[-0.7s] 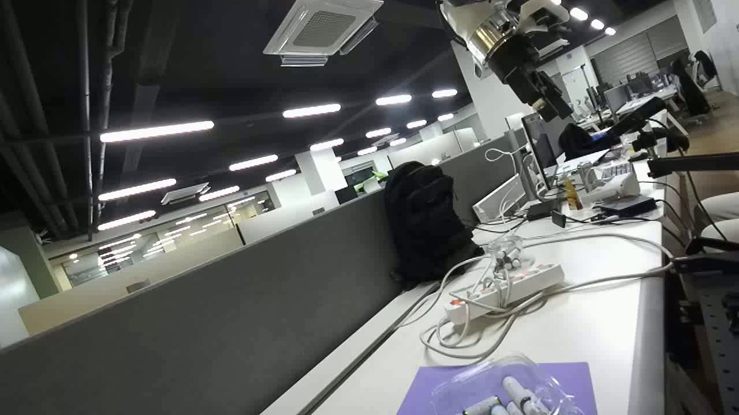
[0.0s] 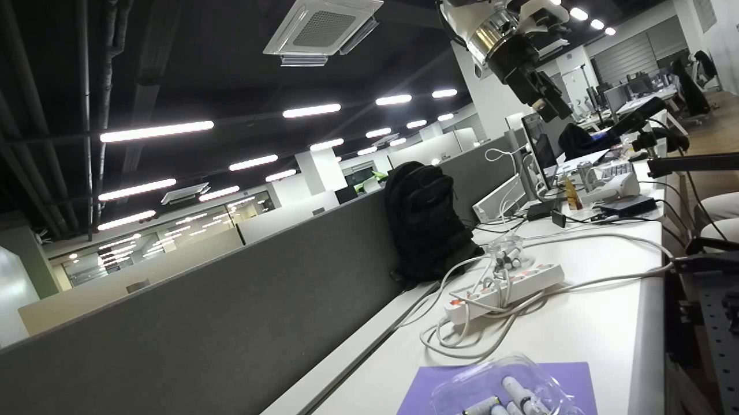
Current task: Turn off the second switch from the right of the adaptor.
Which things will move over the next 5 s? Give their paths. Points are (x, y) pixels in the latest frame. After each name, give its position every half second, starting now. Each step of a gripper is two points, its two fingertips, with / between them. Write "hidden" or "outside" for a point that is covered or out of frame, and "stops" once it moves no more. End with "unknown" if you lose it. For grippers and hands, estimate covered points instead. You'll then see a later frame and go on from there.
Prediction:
gripper: (565, 117)/(552, 119) (563, 117)/(550, 120) (524, 135)/(510, 142) (492, 161)/(476, 170) (485, 174)/(468, 183) (494, 186)/(477, 196) (500, 215)/(488, 225) (506, 240)/(503, 243) (518, 246)/(518, 246) (512, 250)/(512, 250) (517, 263)/(517, 264)

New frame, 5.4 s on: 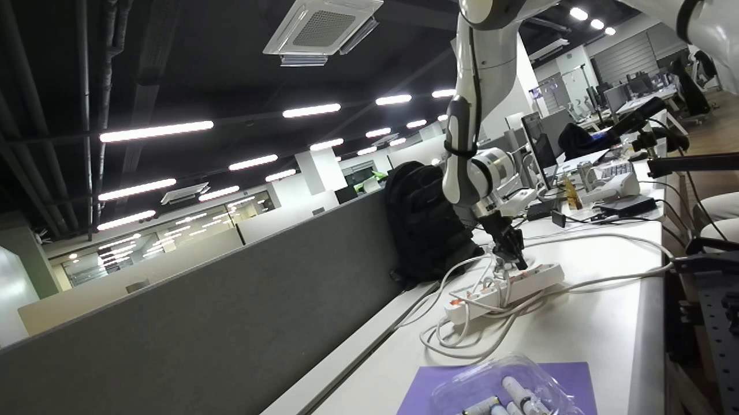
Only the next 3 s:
gripper: (523, 267)/(523, 267) (525, 269)/(525, 270) (525, 270)/(525, 270) (521, 272)/(521, 272) (521, 271)/(521, 272) (527, 261)/(526, 261) (524, 240)/(520, 247)

